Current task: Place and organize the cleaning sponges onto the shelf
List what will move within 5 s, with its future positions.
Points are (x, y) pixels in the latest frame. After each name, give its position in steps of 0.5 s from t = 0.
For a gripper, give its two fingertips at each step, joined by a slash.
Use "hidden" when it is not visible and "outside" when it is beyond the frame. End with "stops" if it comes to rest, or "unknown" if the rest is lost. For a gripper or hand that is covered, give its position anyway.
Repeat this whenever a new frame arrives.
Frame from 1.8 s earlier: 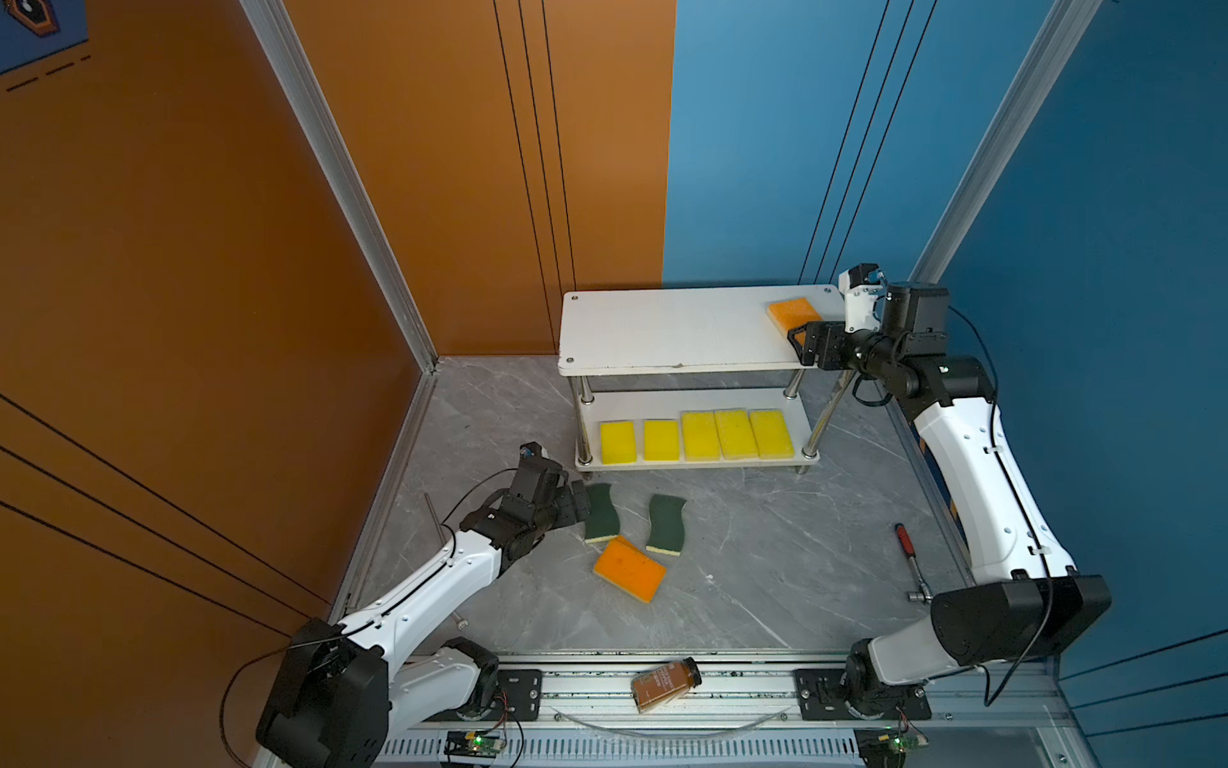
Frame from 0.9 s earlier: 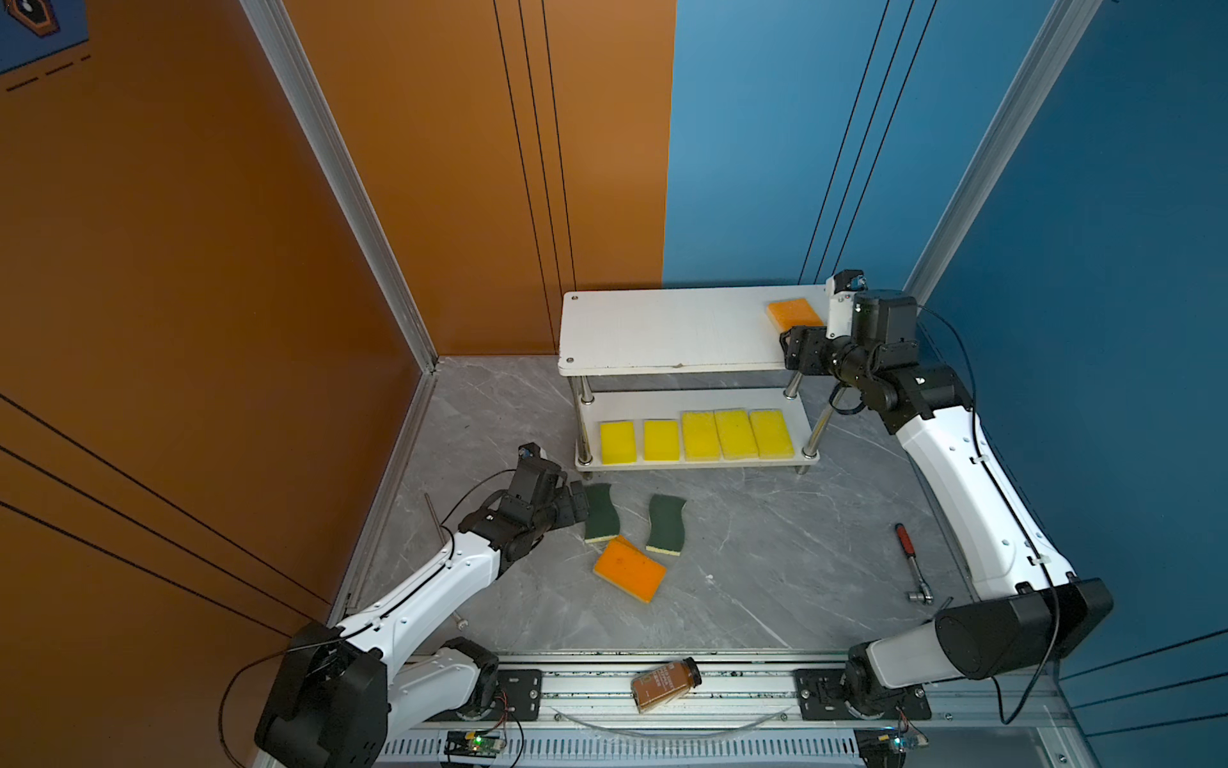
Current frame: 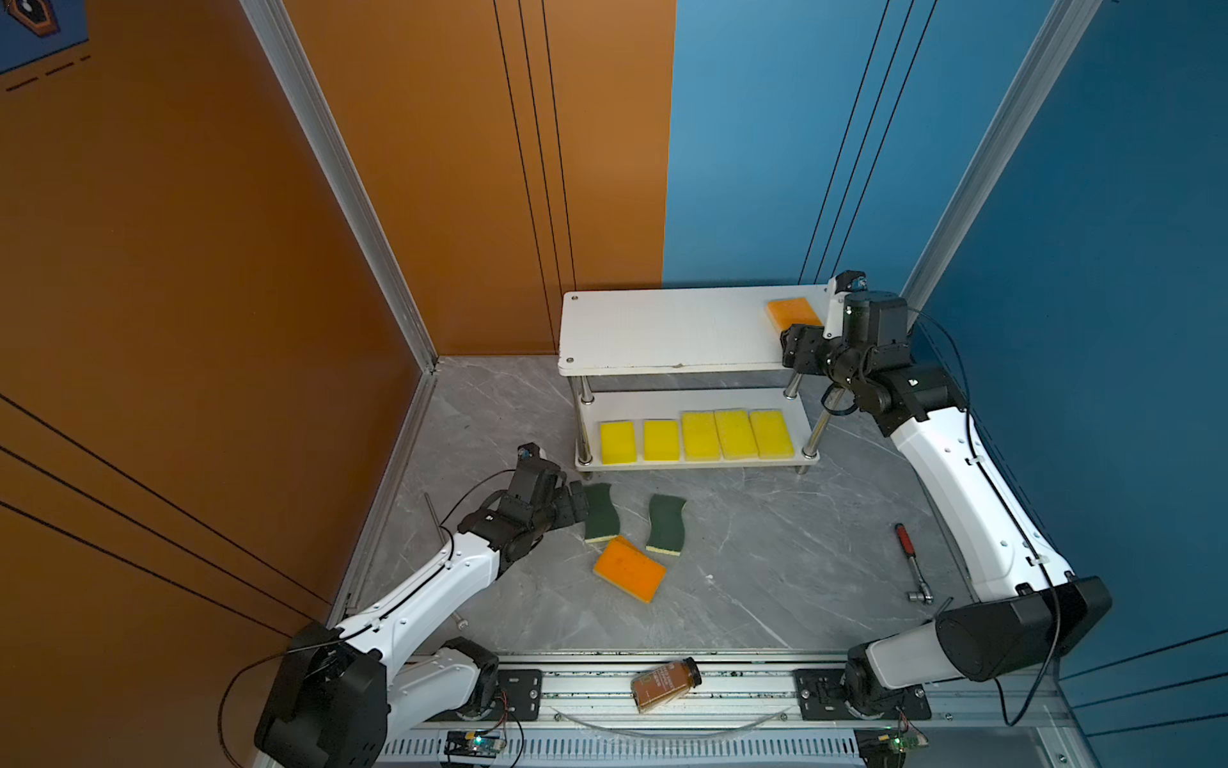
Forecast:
robot's left gripper: (538, 506)/(583, 494) (538, 506)/(583, 494) (538, 506)/(583, 495) (537, 505)/(582, 494) (537, 505)/(582, 494) (538, 506)/(583, 494) (537, 506)/(582, 494) (522, 517)/(566, 500) (516, 525)/(560, 506) stops
robot's right gripper: (785, 335)/(827, 340) (780, 336)/(823, 340) (792, 330)/(837, 336) (787, 330)/(832, 334) (787, 336)/(834, 338) (804, 339)/(858, 337) (691, 492)/(730, 454) (634, 564)/(665, 519) (619, 586)/(649, 542) (619, 600)/(647, 555) (617, 596)/(643, 554)

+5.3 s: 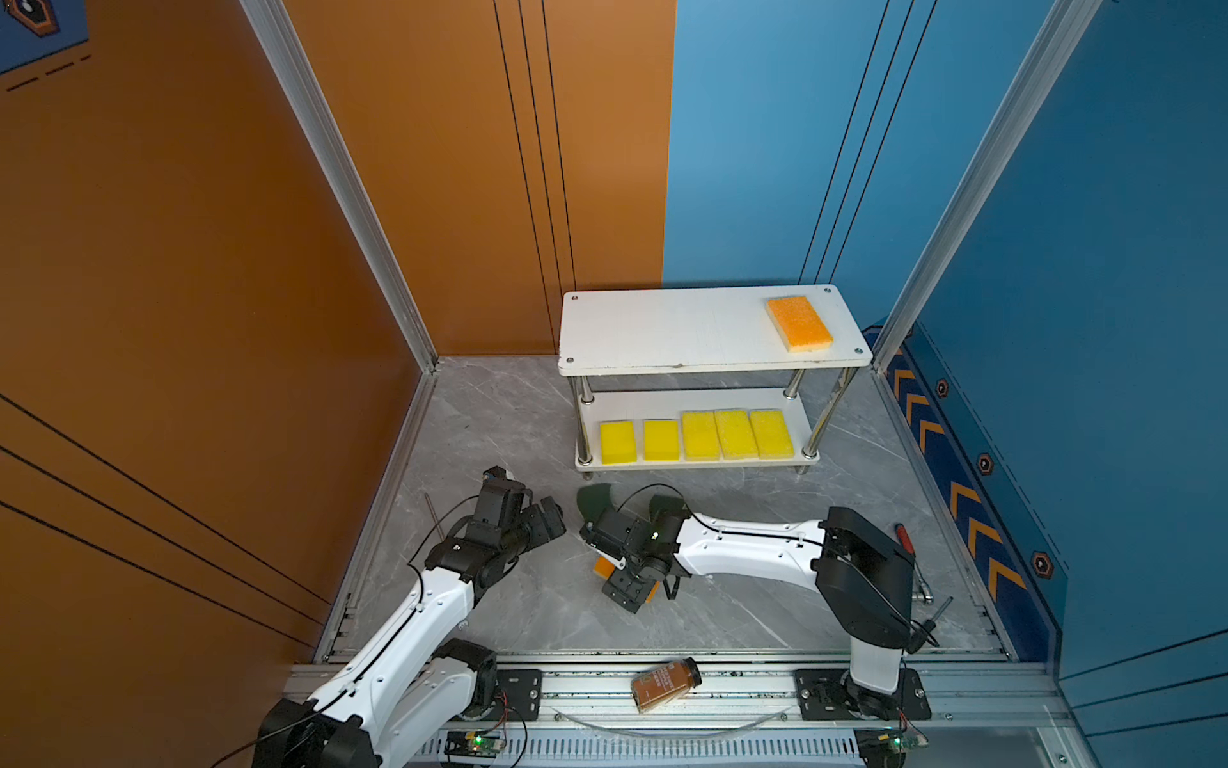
orange sponge: (629, 574) (629, 573) (630, 563) (642, 523) (690, 423) (753, 349) (772, 311) (752, 311) (741, 319) (738, 324) (738, 328)
robot's right gripper: (619, 595)/(643, 555) (625, 585)/(645, 555) (627, 579)/(646, 550) (635, 543)/(657, 517) (673, 441)/(702, 425) (759, 343)/(795, 342) (747, 320)/(782, 321) (733, 323)/(770, 323) (725, 324)/(766, 324) stops

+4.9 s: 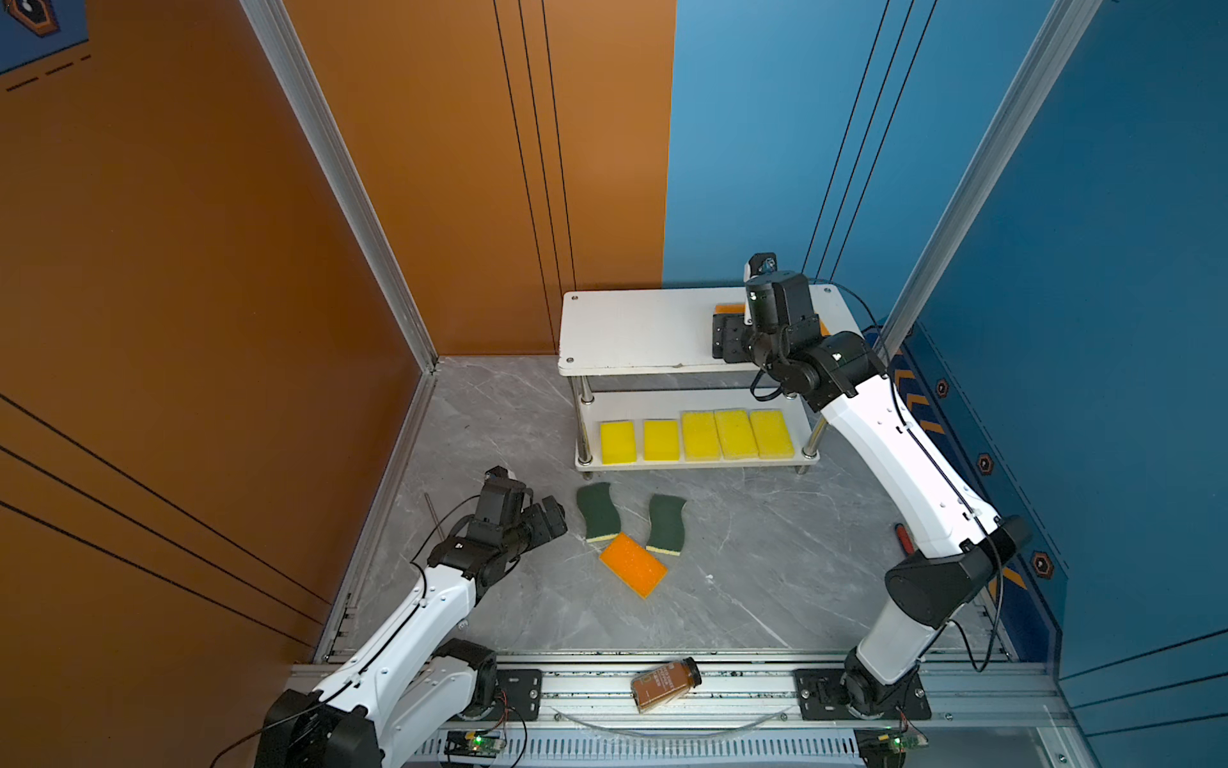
orange sponge: (633, 564) (633, 564) (633, 564) (633, 564) (633, 564) (633, 564) (633, 564) (633, 564) (632, 565) (628, 563) (628, 533)
robot's right gripper: (717, 325)/(765, 323) (745, 334)/(806, 322) (680, 477)/(719, 439) (646, 551)/(677, 510) (626, 588)/(653, 545) (616, 595)/(643, 551) (621, 595)/(651, 554) (625, 593)/(656, 556) (628, 595)/(655, 563) (629, 588)/(651, 566) (631, 572)/(653, 550)

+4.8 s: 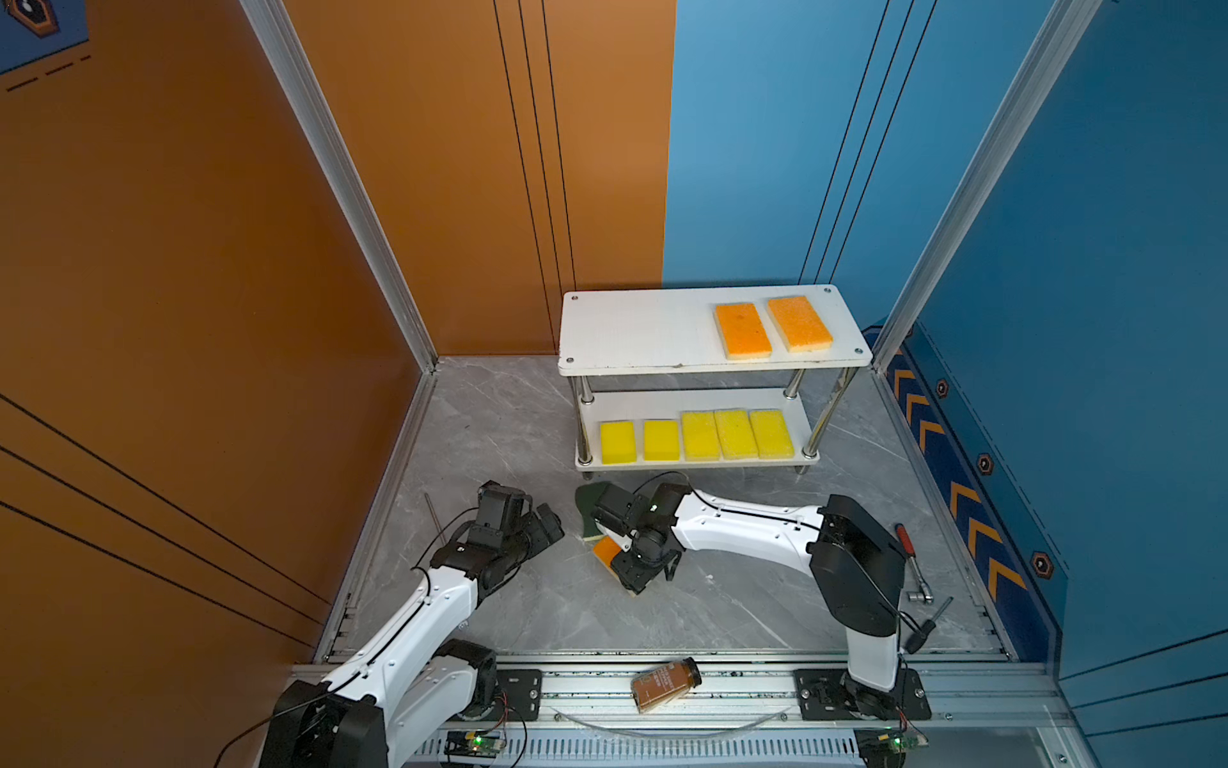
orange sponge: (624, 559) (635, 493) (672, 380) (712, 315) (707, 310) (697, 308) (688, 308) (693, 309) (707, 307) (715, 309) (717, 309)
robot's right gripper: (627, 583)/(649, 561) (638, 520)/(663, 501) (662, 410)/(691, 401) (698, 339)/(730, 339) (692, 333)/(724, 334) (681, 335)/(713, 334) (671, 333)/(702, 333) (682, 332)/(713, 332) (695, 331)/(727, 332) (701, 333)/(734, 333) (702, 334)/(738, 334)

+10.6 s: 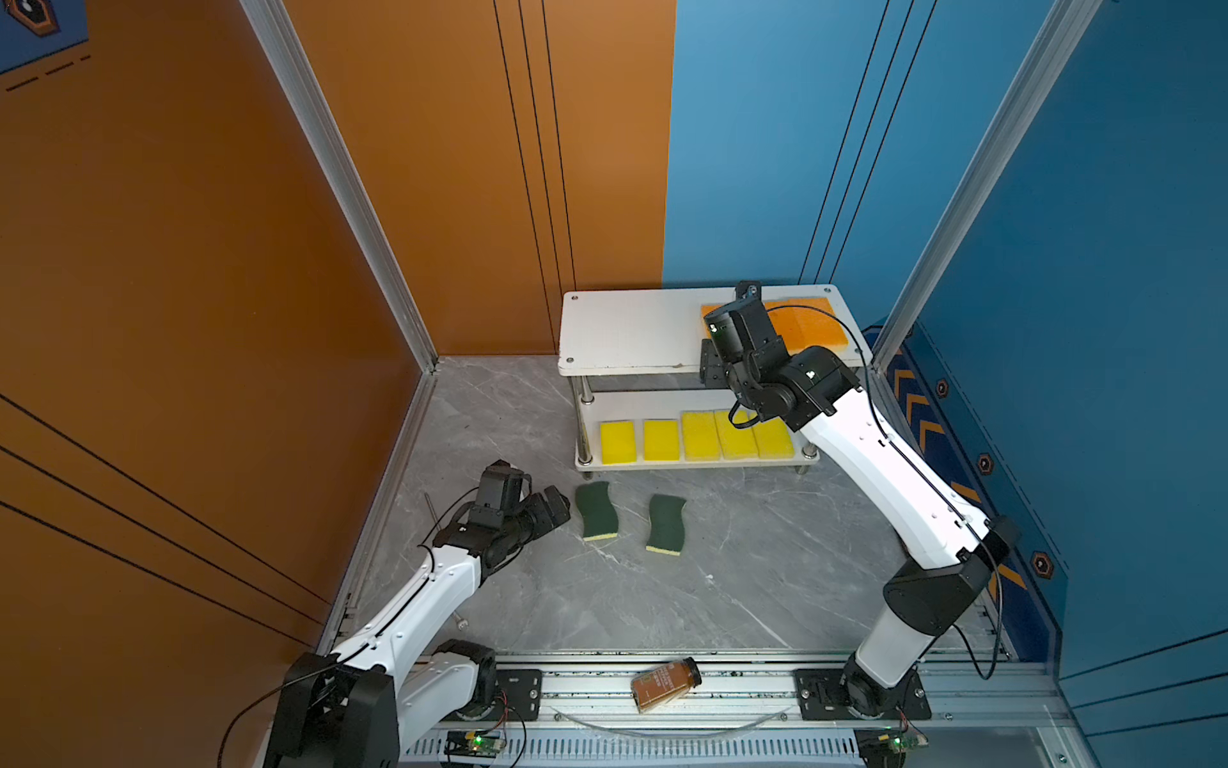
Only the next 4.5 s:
robot's left gripper: (529, 525)/(568, 503) (529, 525)/(568, 503) (529, 526)/(568, 503) (529, 526)/(568, 503) (530, 526)/(569, 503) (531, 526)/(569, 504) (531, 527)/(570, 504) (539, 536)/(580, 516) (551, 535)/(594, 518) (569, 531)/(613, 516)
robot's right gripper: (711, 352)/(753, 354) (710, 353)/(752, 354) (711, 354)/(756, 355) (712, 354)/(760, 353) (716, 349)/(768, 348) (694, 348)/(746, 346) (654, 374)/(700, 366) (639, 493)/(679, 464) (673, 518)/(717, 498) (684, 522)/(728, 506)

